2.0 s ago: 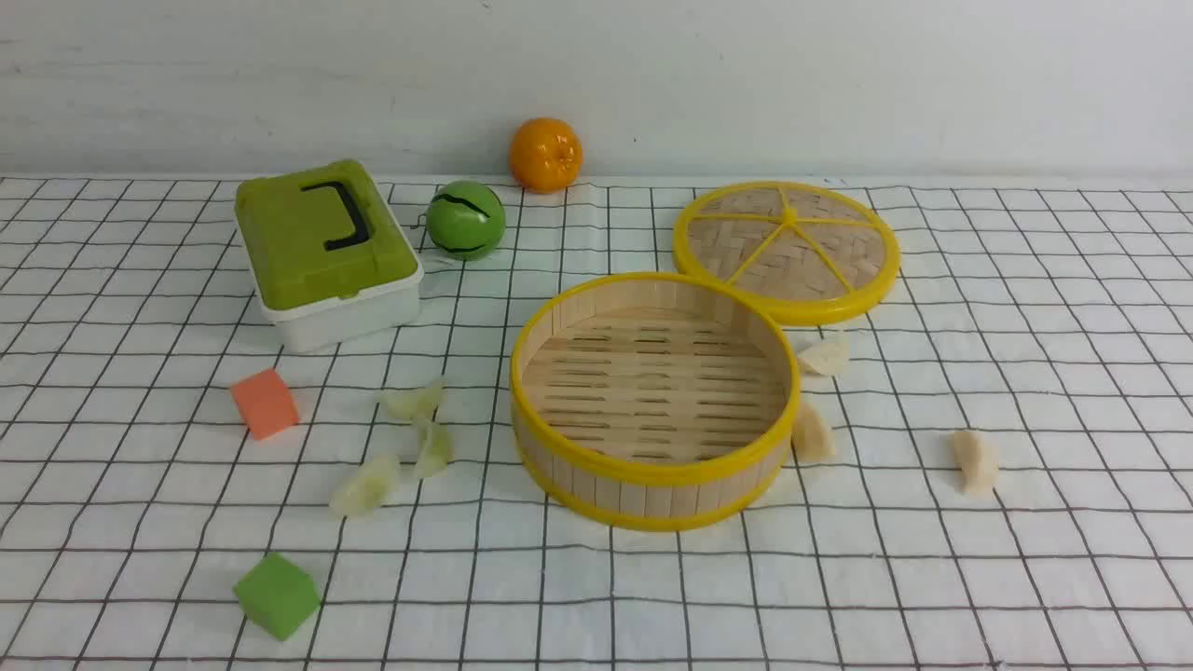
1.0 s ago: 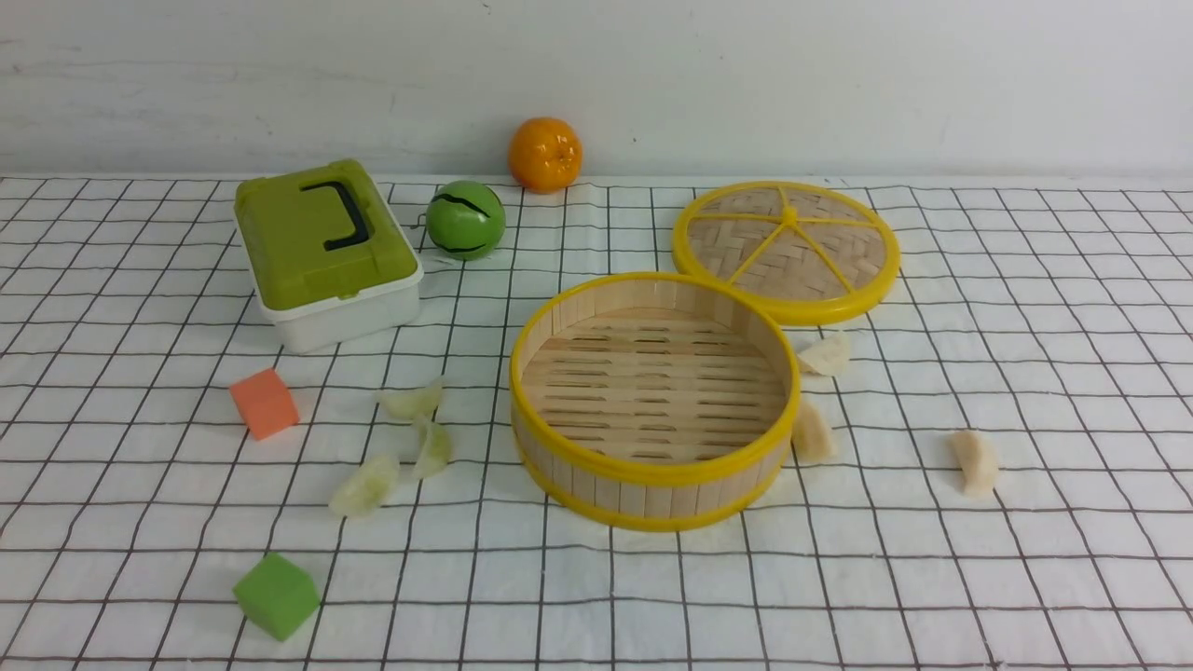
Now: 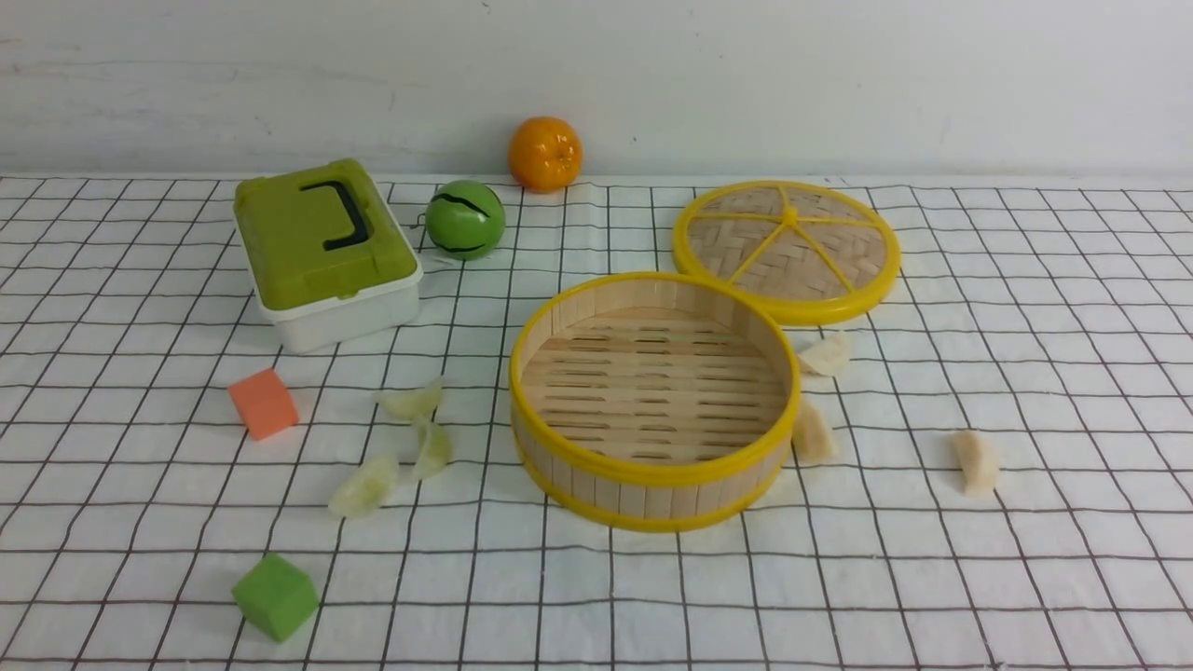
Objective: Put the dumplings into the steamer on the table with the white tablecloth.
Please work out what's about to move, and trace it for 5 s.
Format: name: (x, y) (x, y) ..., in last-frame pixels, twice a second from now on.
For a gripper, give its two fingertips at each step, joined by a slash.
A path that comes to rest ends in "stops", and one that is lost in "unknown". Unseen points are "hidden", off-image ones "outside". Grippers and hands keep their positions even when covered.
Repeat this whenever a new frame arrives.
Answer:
pale green dumpling: (365, 486) (365, 486) (365, 486) (365, 487) (360, 480) (379, 431) (495, 397) (611, 363) (615, 353) stops
robot's left gripper: outside outside (215, 424)/(215, 424) (325, 474)/(364, 476) (360, 469)/(393, 485) (380, 357)/(415, 361) (603, 321)/(634, 325) (601, 331)/(649, 339) (405, 222)/(472, 236) (410, 339)/(459, 351) (431, 394)/(456, 403)
robot's right gripper: outside outside outside (1144, 637)/(1147, 636) (1124, 639)/(1128, 637) (1125, 632)/(1131, 630) (1126, 624)/(1133, 621) (1126, 620)/(1135, 617) (1110, 580)/(1120, 577) (1040, 587)/(1044, 586) (1029, 580)/(1034, 579)

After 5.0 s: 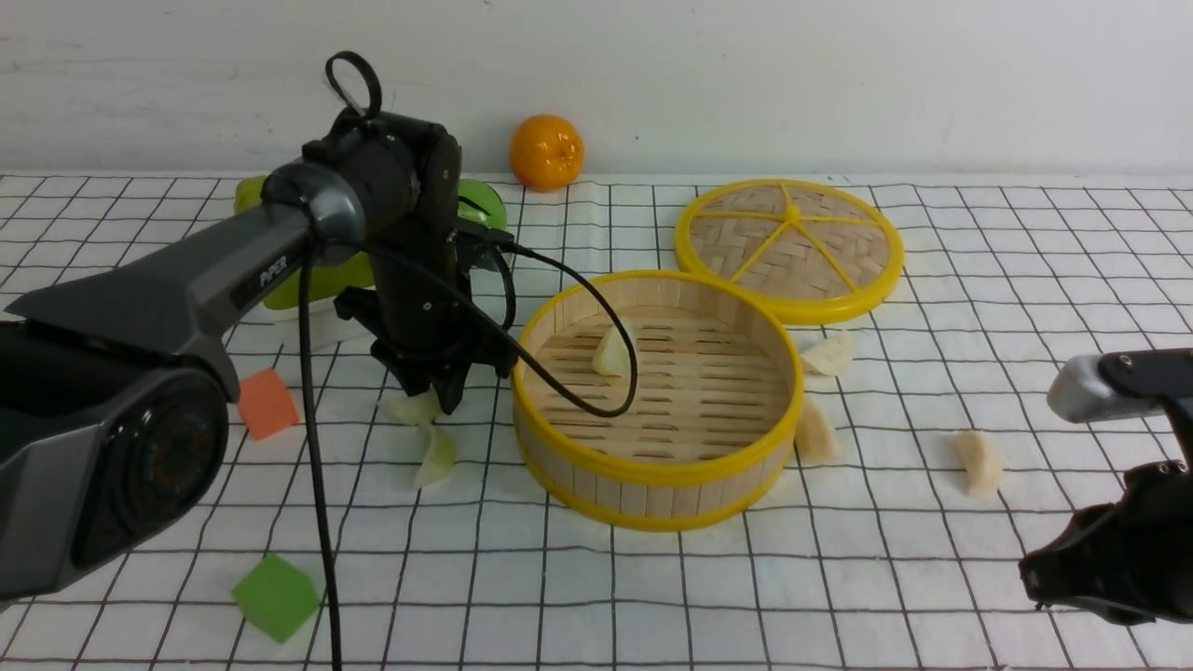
pale green dumpling: (416, 404) (427, 295) (734, 390) (714, 391) hidden hidden (690, 366) (676, 330) (670, 331) (673, 332) (680, 331)
robot's left gripper: (431, 394)/(456, 403) (450, 265)/(477, 267) (710, 324)/(712, 323) (696, 336)/(715, 334) (700, 409)/(745, 416) (711, 399)/(743, 404) (694, 372)/(724, 375) (682, 316)/(702, 318) (649, 344)/(699, 345) (653, 143)/(709, 138) (705, 277)/(705, 277)
robot's right gripper: (1029, 580)/(1034, 579) (1027, 579)/(1033, 578) (1016, 570)/(1021, 569) (1012, 568)/(1018, 567) (1007, 561)/(1012, 560) (1005, 560)/(1012, 560) (1004, 560)/(1012, 559) (1003, 558)/(1012, 558) (1001, 558)/(1011, 557) (996, 555)/(1006, 554) (992, 555)/(1002, 554)

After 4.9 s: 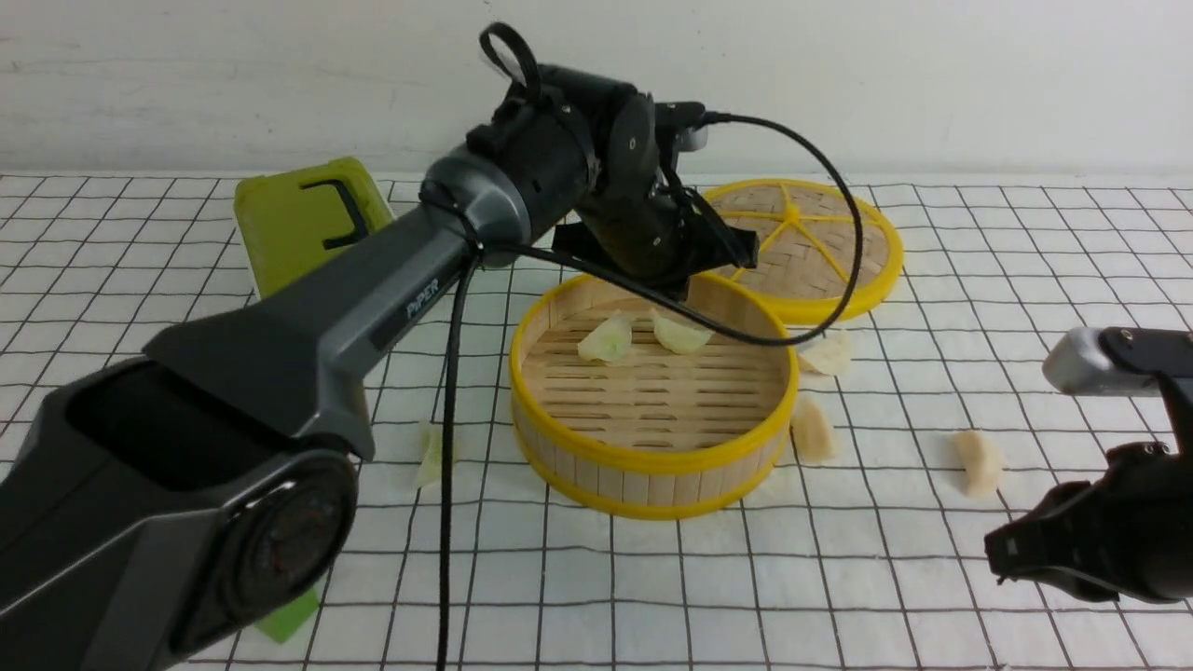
pale green dumpling: (680, 332) (677, 330) (664, 362) (670, 360) (665, 361) stops
pale green dumpling: (436, 455) (436, 455) (436, 455) (436, 455) (436, 455) (436, 455) (436, 455) (436, 455) (493, 432) (588, 395) (683, 358)
robot's left gripper: (697, 279)/(697, 279) (724, 312)/(724, 312) (696, 352)/(696, 352) (696, 320)/(706, 322) (663, 343)/(700, 348) (653, 335)/(686, 339) (487, 106)/(544, 113) (383, 421)/(434, 413) (417, 447)/(459, 442) (417, 371)/(439, 369) (716, 279)/(740, 280)
robot's right gripper: (992, 555)/(1002, 554) (991, 554)/(1002, 553) (991, 554)/(1001, 553) (989, 554)/(1002, 553) (988, 553)/(1000, 552) (987, 554)/(1001, 553) (985, 554)/(1000, 553) (977, 550)/(992, 549) (970, 550)/(985, 549) stops

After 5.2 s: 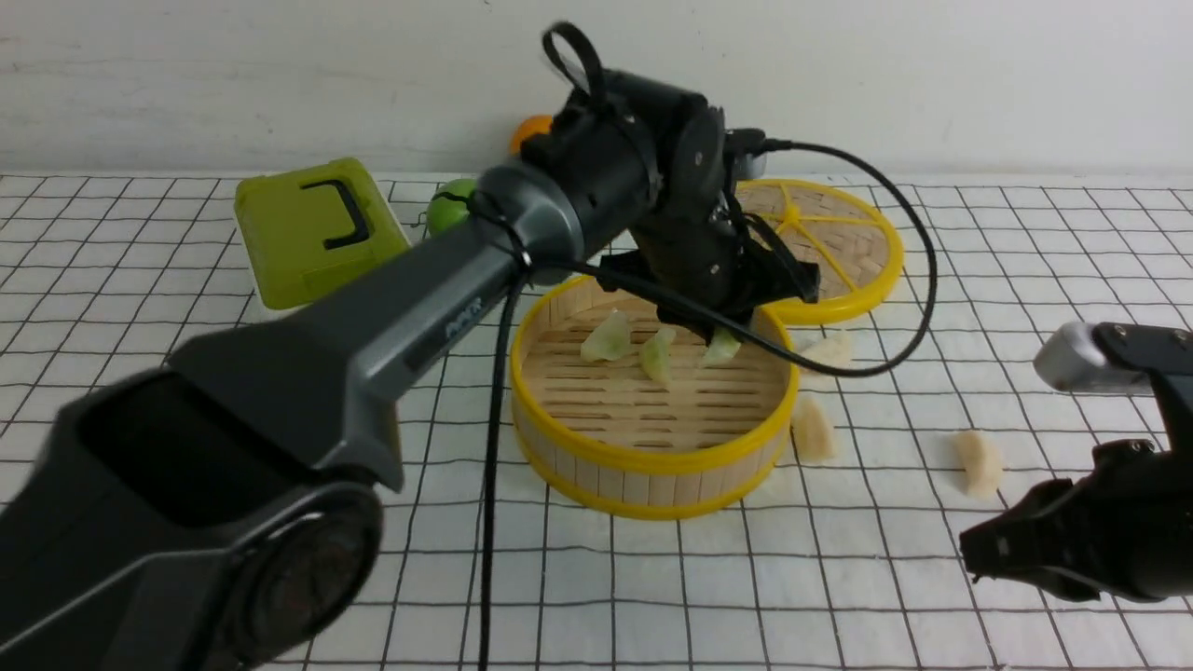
pale green dumpling: (721, 343) (713, 351) (695, 353) (693, 349) (693, 349) (693, 349) hidden hidden (693, 349) stops
white dumpling: (977, 460) (977, 460) (977, 460) (977, 461) (984, 461) (1001, 457) (735, 401) (634, 417) (623, 413) stops
robot's left gripper: (734, 319)/(757, 320) (705, 337)/(728, 336) (697, 302)/(756, 297) outside (127, 348)/(127, 348) outside (6, 620)/(6, 620) (55, 605)/(55, 605) (57, 604)/(57, 604) (76, 588)/(76, 588) (75, 591)/(76, 591)
robot's right gripper: (966, 553)/(982, 552) (965, 553)/(981, 551) (961, 555)/(977, 554) (966, 437)/(1006, 432) (949, 445)/(1004, 433) (968, 446)/(1001, 442) (685, 359)/(717, 350) (605, 399)/(634, 392) (593, 358)/(655, 346) (850, 406)/(912, 388) (802, 444)/(838, 438)

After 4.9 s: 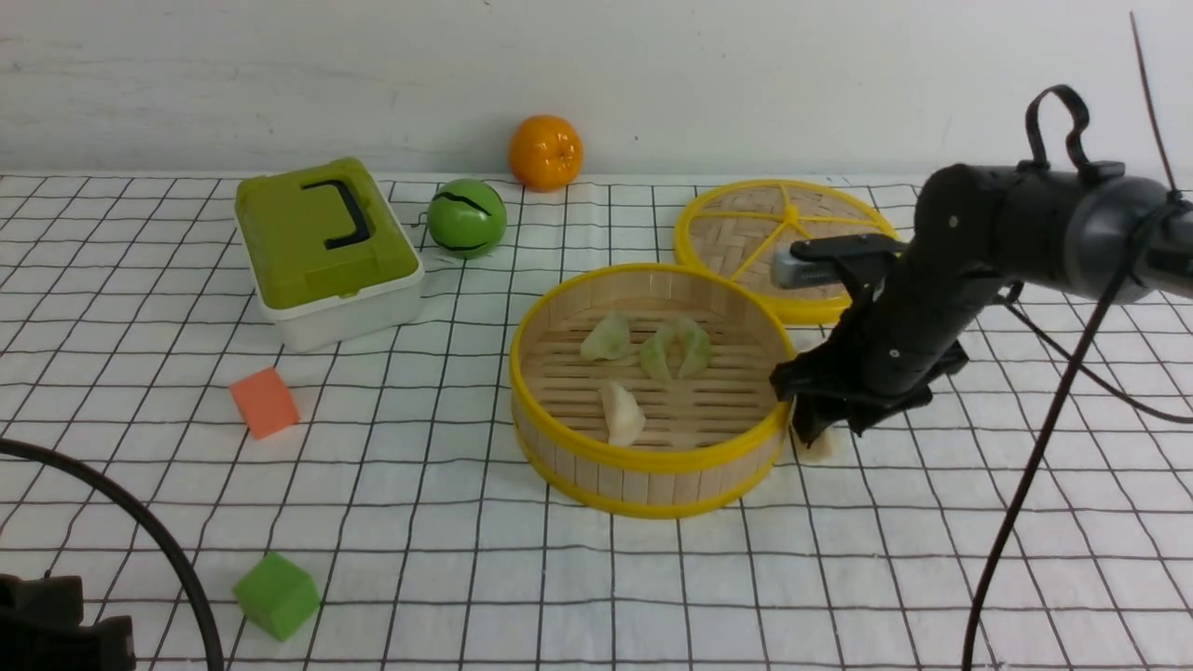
white dumpling: (813, 432) (835, 418) (807, 357) (723, 392) (683, 405) (681, 408) (682, 410) (682, 410) (682, 410) (682, 410) (667, 414)
white dumpling: hidden (826, 354) (826, 354) (826, 354) (826, 354) (826, 354) (826, 354) (824, 360) (848, 349) (727, 360) (727, 410)
robot's left gripper: (75, 591)/(76, 591) (75, 591)/(76, 591) (76, 587)/(79, 587) (75, 587)/(80, 587) (77, 585)/(85, 585) (86, 563)/(93, 563) (102, 570)/(110, 570) (101, 568)/(112, 568) stops
robot's right gripper: (797, 433)/(845, 425) (822, 436)/(852, 431) (694, 344)/(725, 335) (650, 420)/(684, 415) (681, 291)/(747, 283) (828, 329)/(883, 328) (797, 330)/(843, 328) (795, 348)/(840, 349) (820, 333)/(853, 328) (687, 345)/(711, 323) (685, 403)/(709, 384)

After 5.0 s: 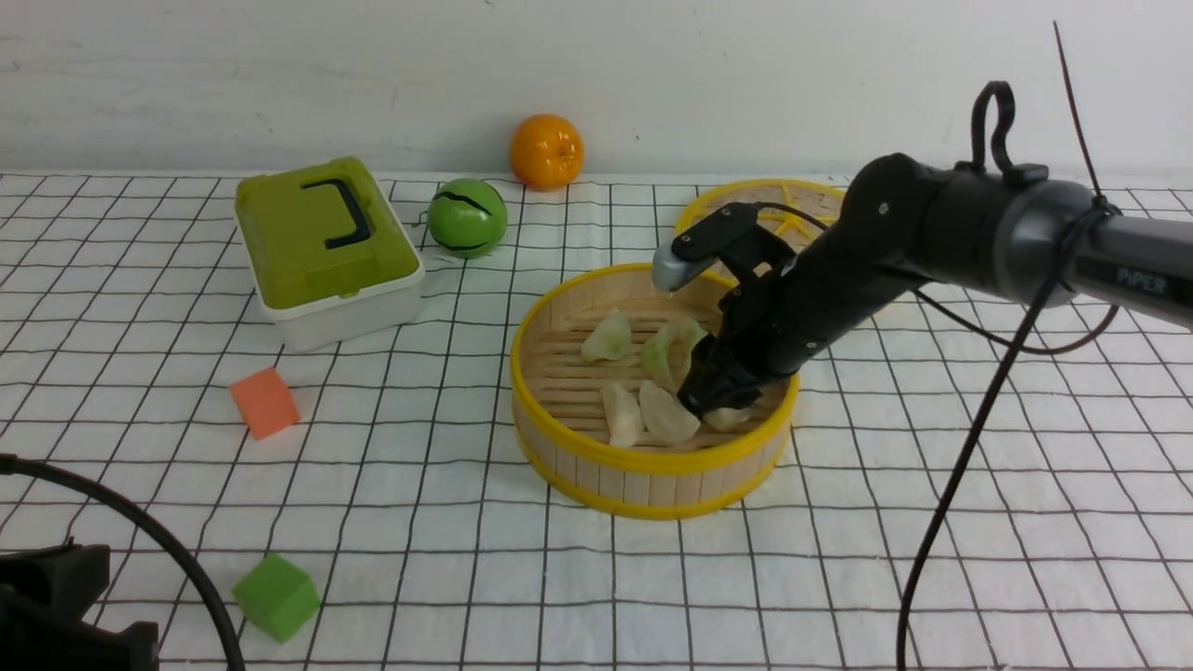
robot's left gripper: (95, 561)/(110, 562) (92, 559)/(111, 561) (88, 555)/(109, 556) (87, 554)/(111, 556) (85, 555)/(112, 557) (83, 555)/(114, 557) (81, 554)/(115, 557) (64, 579)/(101, 582) outside outside outside
robot's right gripper: (685, 403)/(709, 384) (684, 349)/(720, 328) (1101, 31)/(1101, 31) outside outside outside outside stops

